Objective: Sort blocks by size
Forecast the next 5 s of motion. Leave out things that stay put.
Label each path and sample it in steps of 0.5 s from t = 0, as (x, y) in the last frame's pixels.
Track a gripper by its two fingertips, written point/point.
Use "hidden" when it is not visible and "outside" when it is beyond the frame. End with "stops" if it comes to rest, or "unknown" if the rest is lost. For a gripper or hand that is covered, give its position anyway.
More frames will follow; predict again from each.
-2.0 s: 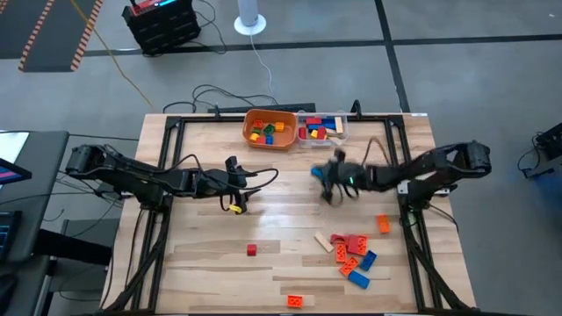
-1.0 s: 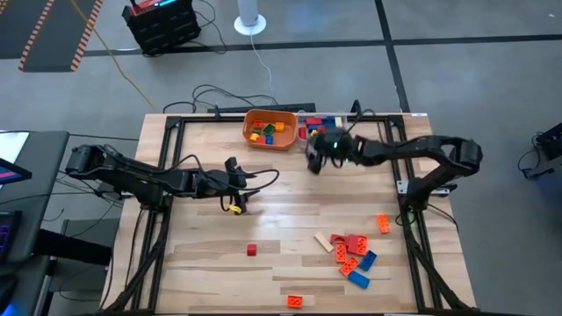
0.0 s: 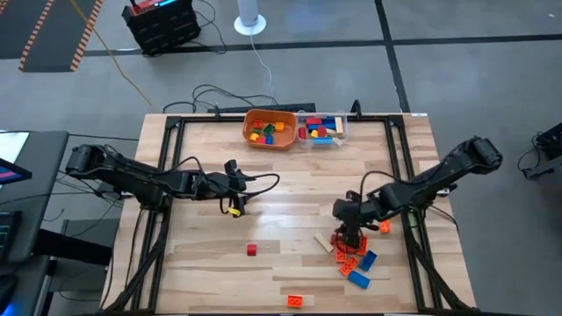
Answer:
red arch block: (339, 239) (339, 239) (339, 239) (330, 206) (321, 173) (318, 143) (323, 130) (330, 133) stops
robot's left gripper: (257, 180)/(259, 193) (256, 179)/(258, 192) (256, 180)/(258, 193) (254, 180)/(256, 193) (254, 180)/(256, 193) (256, 178)/(259, 192) (258, 205)/(256, 218) (249, 228)/(245, 242) (252, 235)/(246, 248) (254, 247)/(243, 255) (255, 251)/(243, 256)
robot's right gripper: (335, 232)/(336, 220) (338, 239)/(340, 228) (338, 239)/(340, 229) (338, 236)/(338, 233) (326, 194)/(327, 191) (317, 137)/(319, 135) (324, 128)/(329, 122) (307, 149)/(313, 139) (299, 191)/(303, 179) (304, 193)/(309, 182) (307, 189)/(313, 179)

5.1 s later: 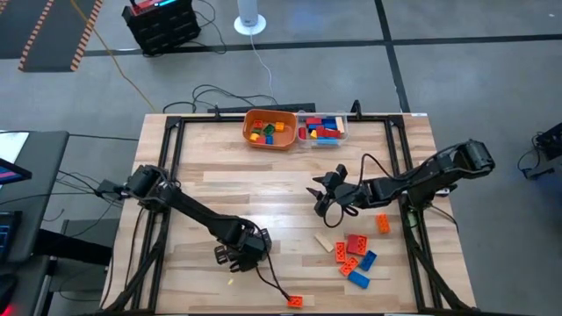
robot's left gripper: (254, 251)/(243, 255) (251, 244)/(244, 247) (251, 233)/(248, 236) (258, 181)/(256, 185) (268, 133)/(268, 138) (259, 126)/(261, 136) (263, 152)/(263, 164) (247, 159)/(249, 171) (243, 158)/(245, 171) stops
robot's right gripper: (307, 189)/(313, 178) (307, 188)/(313, 178) (307, 187)/(313, 177) (313, 185)/(321, 175) (313, 184)/(320, 174) (304, 213)/(306, 201) (308, 274)/(304, 259) (302, 289)/(299, 273) (294, 313)/(289, 299) (296, 313)/(293, 300) (294, 275)/(293, 263)

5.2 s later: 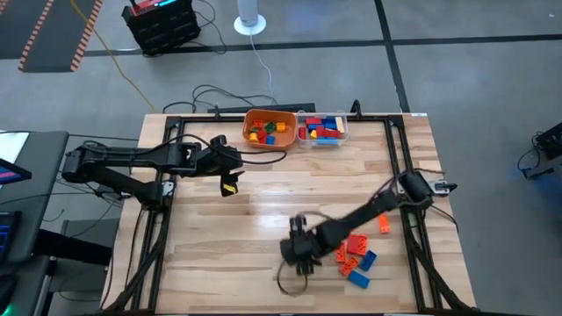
robot's left gripper: (241, 158)/(244, 171) (245, 164)/(247, 176) (264, 189)/(263, 202) (285, 204)/(284, 216) (294, 215)/(290, 226) (292, 212)/(288, 224) (284, 212)/(280, 229) (279, 209)/(270, 224) (277, 213)/(272, 221) (277, 199)/(274, 207) (273, 134)/(275, 142)
robot's right gripper: (292, 250)/(291, 239) (287, 217)/(285, 205) (307, 204)/(308, 192) (307, 188)/(311, 177) stops

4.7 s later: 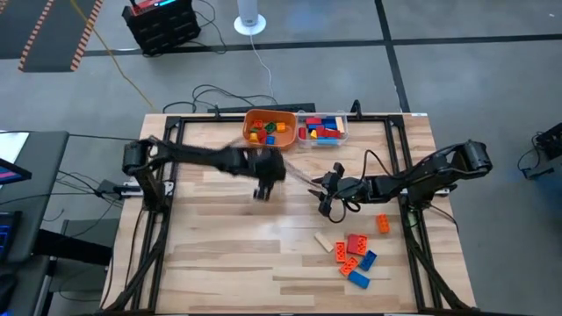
robot's left gripper: (278, 173)/(277, 181) (266, 124)/(268, 133) (267, 133)/(270, 148) (282, 165)/(280, 179) (268, 166)/(268, 180) (260, 157)/(261, 172) (256, 165)/(257, 179) (256, 167)/(256, 182) (256, 168)/(255, 183) (255, 168)/(255, 183) (253, 160)/(254, 176)
robot's right gripper: (308, 190)/(312, 180) (302, 194)/(306, 183) (320, 215)/(325, 202) (376, 228)/(385, 217) (373, 233)/(382, 223) (346, 211)/(352, 198) (350, 212)/(360, 203) (350, 218)/(362, 212) (347, 215)/(358, 208) (346, 212)/(353, 206) (331, 171)/(338, 164)

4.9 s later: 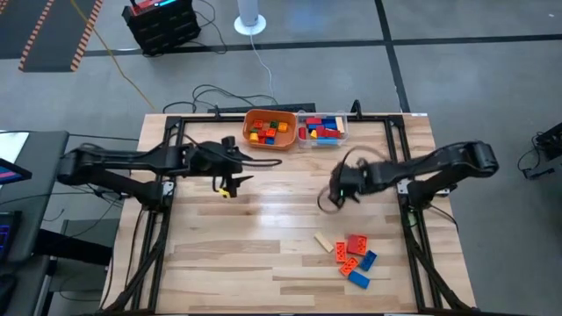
robot's left gripper: (253, 160)/(253, 176) (254, 165)/(255, 180) (253, 170)/(254, 185) (254, 172)/(255, 187) (256, 170)/(258, 186) (256, 171)/(257, 186) (253, 172)/(255, 187) (252, 172)/(254, 187) (252, 171)/(254, 186) (253, 177)/(254, 192) (249, 185)/(250, 201)
robot's right gripper: (336, 184)/(343, 177) (331, 129)/(339, 123) (326, 127)/(334, 119) (322, 193)/(327, 181) (321, 231)/(326, 220) (317, 240)/(323, 228) (317, 243)/(322, 231) (317, 247)/(322, 236) (321, 243)/(323, 236) (312, 192)/(314, 184) (308, 138)/(312, 131)

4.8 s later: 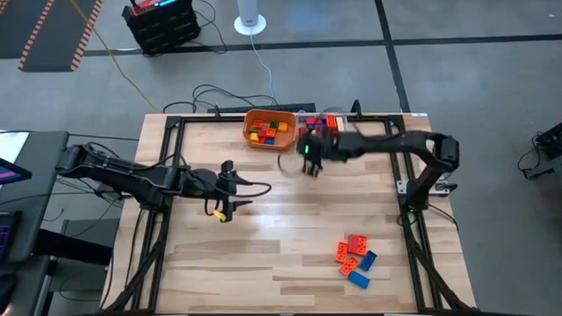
red rectangular block: (353, 243) (353, 243) (353, 243) (353, 243) hidden hidden (342, 220) hidden (341, 222) hidden hidden
robot's left gripper: (253, 184)/(253, 200) (248, 185)/(248, 200) (247, 183)/(248, 198) (247, 180)/(249, 196) (249, 179)/(251, 195) (252, 178)/(253, 194) (253, 177)/(254, 193) (248, 180)/(249, 196) (248, 184)/(248, 200) (256, 183)/(256, 199) (264, 186)/(265, 201)
robot's right gripper: (307, 154)/(309, 147) (315, 129)/(319, 123) (306, 149)/(311, 139) (325, 219)/(329, 206) (348, 246)/(354, 234) (350, 231)/(355, 220) (330, 202)/(334, 192) (343, 227)/(352, 215) (338, 230)/(349, 222) (319, 213)/(326, 201) (312, 204)/(322, 194)

